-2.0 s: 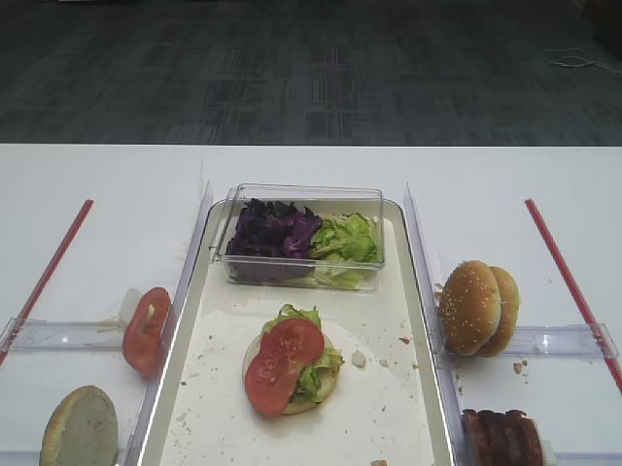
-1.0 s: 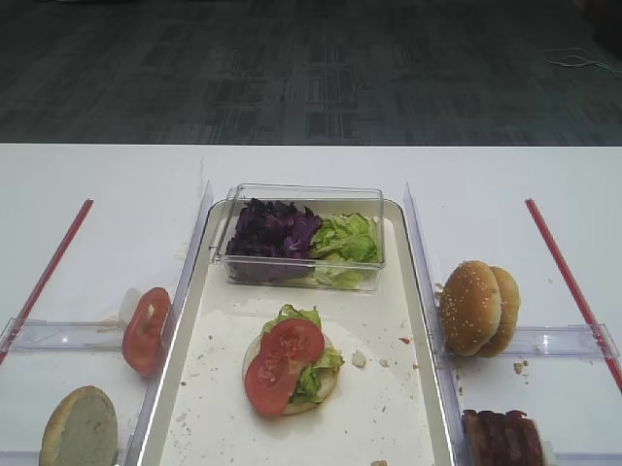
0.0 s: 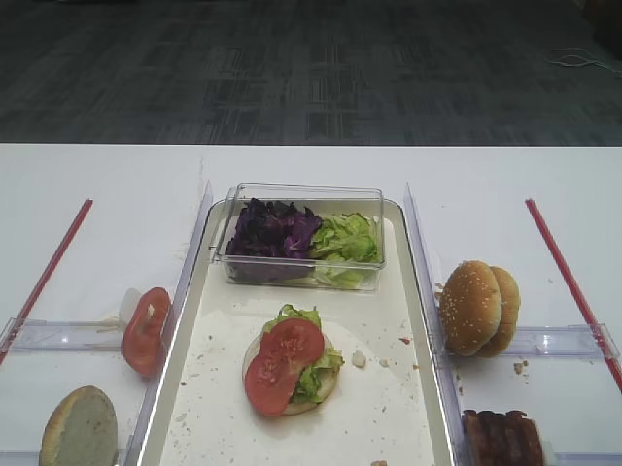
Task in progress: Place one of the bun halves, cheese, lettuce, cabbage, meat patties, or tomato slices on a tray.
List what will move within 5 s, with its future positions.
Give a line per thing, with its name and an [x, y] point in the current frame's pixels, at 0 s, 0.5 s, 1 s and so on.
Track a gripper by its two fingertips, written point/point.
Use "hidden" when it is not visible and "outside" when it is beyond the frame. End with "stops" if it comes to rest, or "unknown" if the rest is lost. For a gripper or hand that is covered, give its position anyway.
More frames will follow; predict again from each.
robot's right gripper: outside outside outside [595, 408]/outside [466, 422]/[560, 408] [412, 446]/[505, 430] [397, 448]/[477, 436] [413, 462]/[489, 444] outside/[484, 449] outside/[480, 454] [434, 461]/[485, 448]

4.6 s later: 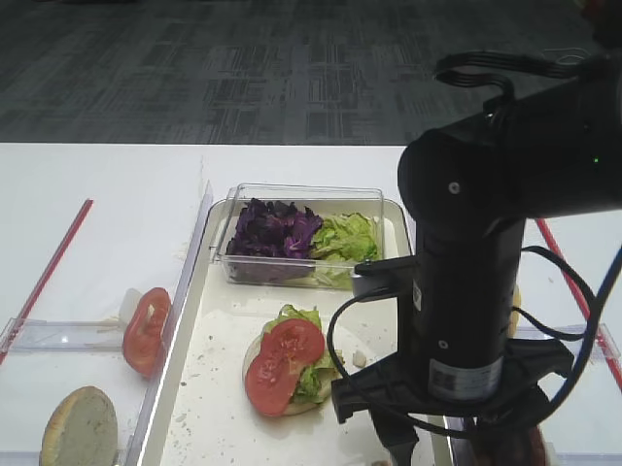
round reddish meat patty slice: [477, 444] [478, 445] [479, 447] [481, 449] [484, 449] [486, 449] [487, 446] [483, 435] [482, 429] [447, 389] [379, 351]
robot's right gripper: outside/[482, 452] [435, 460]/[485, 447] [446, 456]/[483, 446] [462, 447]/[484, 440] [469, 443]/[484, 439] [470, 441]/[485, 436] [476, 433]/[491, 429] [474, 418]/[489, 414] [474, 417]/[490, 414] [451, 363]/[466, 360] [369, 347]/[383, 344]

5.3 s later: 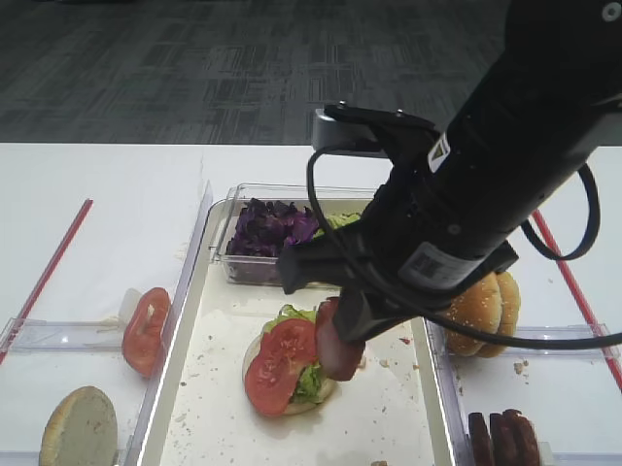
round reddish meat patty slice: [339, 339] [321, 303] [282, 290] [281, 316] [279, 335] [282, 340] [288, 342] [293, 345] [298, 349] [301, 352] [302, 353]
robot's right gripper: [340, 334]/[354, 332] [325, 294]/[338, 294] [297, 275]/[306, 280] [302, 308]/[308, 312] [293, 318]/[299, 323] [295, 333]/[301, 338] [301, 332]/[307, 337] [301, 332]/[308, 337] [292, 325]/[317, 344] [286, 322]/[323, 349] [291, 323]/[331, 348]

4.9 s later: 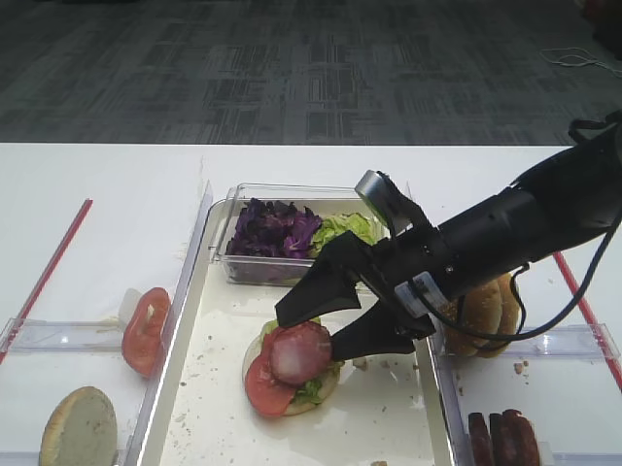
robot's right gripper: [288, 321]/[327, 347] [304, 316]/[347, 332] [321, 276]/[368, 286] [379, 221]/[432, 217] [449, 194]/[503, 173] [465, 190]/[519, 166] [517, 177]/[578, 158] [576, 170]/outside [573, 166]/outside [606, 140]/outside outside

